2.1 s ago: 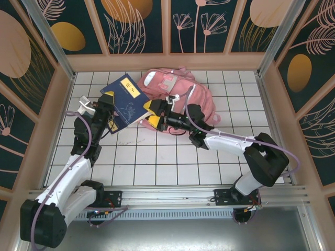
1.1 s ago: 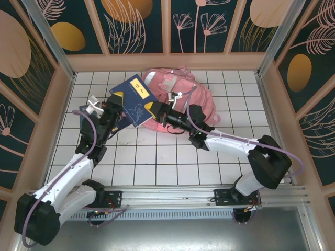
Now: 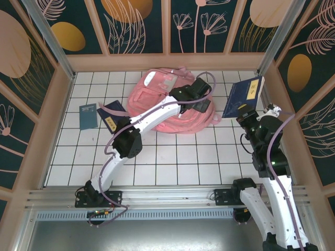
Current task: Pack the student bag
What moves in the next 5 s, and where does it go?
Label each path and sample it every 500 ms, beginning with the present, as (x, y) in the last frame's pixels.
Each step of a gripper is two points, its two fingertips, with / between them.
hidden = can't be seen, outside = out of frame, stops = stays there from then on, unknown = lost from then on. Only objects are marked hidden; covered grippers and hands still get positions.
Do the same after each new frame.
large navy book with yellow label: (243, 97) (241, 99) (236, 100) (214, 102) (193, 103) (178, 103) hidden hidden hidden hidden hidden
pink backpack: (172, 101) (171, 101) (171, 102) (172, 104) (171, 105) (171, 104) (173, 103) (181, 108) (189, 113) stops
mint green pencil case: hidden hidden hidden (176, 121) (176, 122) (177, 122) (181, 120) (188, 125) (195, 129) hidden hidden
robot's left gripper: (186, 94)/(203, 102) (187, 100)/(196, 105) (190, 102)/(191, 102) (173, 81)/(174, 82) (172, 81)/(172, 81) (174, 82)/(174, 82) (170, 79)/(170, 79) (171, 78)/(172, 78) (201, 91)/(202, 91) (163, 78)/(178, 79) (97, 112)/(107, 98)
robot's right gripper: (243, 106)/(244, 107) (241, 108)/(242, 109) (238, 108)/(239, 109) (219, 108)/(220, 108) (199, 107)/(200, 108) (179, 97)/(179, 98) (169, 86)/(174, 92) (198, 91)/(204, 98) (205, 119)/(211, 126) (225, 112)/(234, 120) (138, 104)/(147, 103)

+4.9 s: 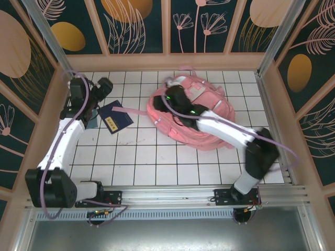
thin navy book with yellow label: (115, 117) (115, 117) (115, 117) (115, 117) (114, 120) (118, 125) (124, 125) (122, 118) (130, 108) (134, 110) (141, 113)
robot's left gripper: (95, 95)/(107, 82) (99, 115)/(108, 101) (101, 117)/(110, 103) (101, 119)/(109, 106) (103, 119)/(111, 107) (107, 123)/(113, 111) (114, 120)/(114, 120) (113, 111)/(113, 110) (120, 101)/(120, 99) (124, 101)/(124, 100) (118, 106)/(123, 96)
robot's right gripper: (157, 99)/(168, 99) (126, 116)/(135, 116) (121, 115)/(130, 115) (121, 116)/(129, 115) (115, 120)/(122, 122) (113, 124)/(119, 127) (120, 122)/(125, 125) (132, 118)/(140, 120) (148, 108)/(157, 113) (138, 113)/(141, 117) (148, 116)/(149, 117)

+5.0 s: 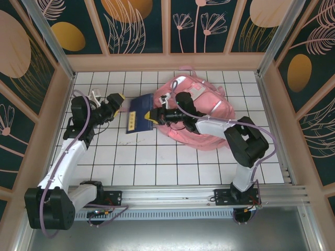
thin navy book with yellow label: (140, 114) (148, 103) (152, 103) (155, 104) (161, 110) (168, 126) (174, 133) (174, 136) (175, 141) (196, 136) (253, 110)
robot's left gripper: (119, 106)/(124, 97) (136, 109)/(142, 100) (142, 101)/(143, 98) (143, 99)/(143, 98) (147, 101)/(148, 101) (159, 113)/(159, 114) (169, 122)/(169, 122) (168, 126)/(168, 126) (171, 132)/(171, 132) (171, 129)/(174, 134) (172, 99)/(184, 106)
robot's right gripper: (146, 116)/(146, 117) (156, 109)/(156, 110) (160, 109)/(160, 109) (161, 110)/(162, 111) (167, 109)/(170, 110) (175, 120)/(177, 118) (181, 132)/(185, 130) (183, 134)/(186, 132) (185, 140)/(190, 136) (186, 141)/(187, 140) (243, 112)/(244, 113)

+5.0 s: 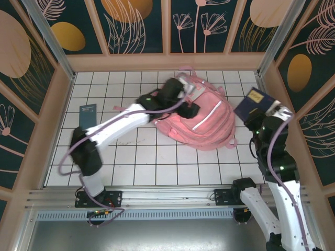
thin navy book with yellow label: (256, 109) (274, 111) (266, 115) (258, 113) (253, 113) hidden hidden hidden hidden hidden hidden
pink backpack: (191, 112) (191, 112) (189, 112) (189, 110) (187, 108) (185, 107) (182, 107) (180, 106) (179, 107) stops
robot's left gripper: (181, 100)/(196, 108) (205, 110)/(219, 121) (210, 118)/(210, 118) (201, 100)/(201, 100) (186, 84)/(186, 84) (182, 83)/(183, 83) (183, 83)/(183, 83) (181, 79)/(181, 79) (177, 79)/(177, 79) (148, 76)/(161, 74) (78, 110)/(90, 100)
robot's right gripper: (256, 110)/(257, 112) (272, 114)/(274, 116) (265, 116)/(267, 118) (265, 117)/(266, 118) (235, 116)/(236, 117) (215, 116)/(215, 117) (200, 103)/(200, 105) (177, 92)/(181, 98) (202, 92)/(209, 101) (221, 93)/(231, 102) (181, 105)/(193, 108)

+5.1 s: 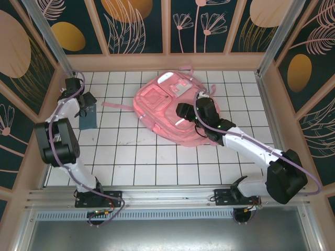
small teal notebook: (88, 117) (88, 117) (97, 116) (108, 114) (108, 114) (109, 115) (111, 116) (112, 116) (112, 116) (110, 116) (108, 116)
robot's left gripper: (77, 110)/(90, 101) (75, 115)/(88, 108) (86, 116)/(95, 108) (97, 120)/(106, 111) (88, 97)/(98, 89) (96, 105)/(106, 97) (98, 111)/(107, 102) (100, 114)/(109, 105) (98, 117)/(108, 108) stops
robot's right gripper: (180, 106)/(192, 109) (173, 115)/(184, 115) (128, 120)/(138, 118) (121, 120)/(132, 119) (120, 116)/(130, 119) (117, 114)/(127, 118) (117, 115)/(128, 120) (117, 115)/(127, 119) (116, 110)/(125, 116) stops

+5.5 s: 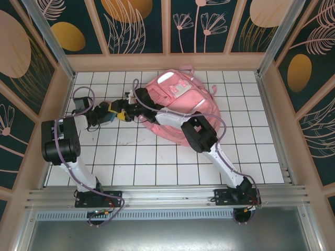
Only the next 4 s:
small teal notebook: (106, 116) (115, 121) (117, 120) (127, 108) (166, 97) (225, 103) (239, 107) (237, 111) (234, 112)
robot's left gripper: (100, 117)/(109, 108) (104, 117)/(113, 108) (105, 119)/(114, 109) (80, 95)/(92, 82) (137, 82)/(154, 80) (184, 108)/(198, 117) (188, 112)/(201, 123) (188, 115)/(199, 125) (193, 120)/(193, 120)
robot's right gripper: (109, 109)/(115, 115) (109, 120)/(116, 125) (116, 121)/(118, 122) (124, 114)/(126, 115) (190, 81)/(192, 83) (238, 104)/(240, 106) (235, 110)/(236, 112) (232, 114)/(234, 115) (230, 114)/(232, 116)

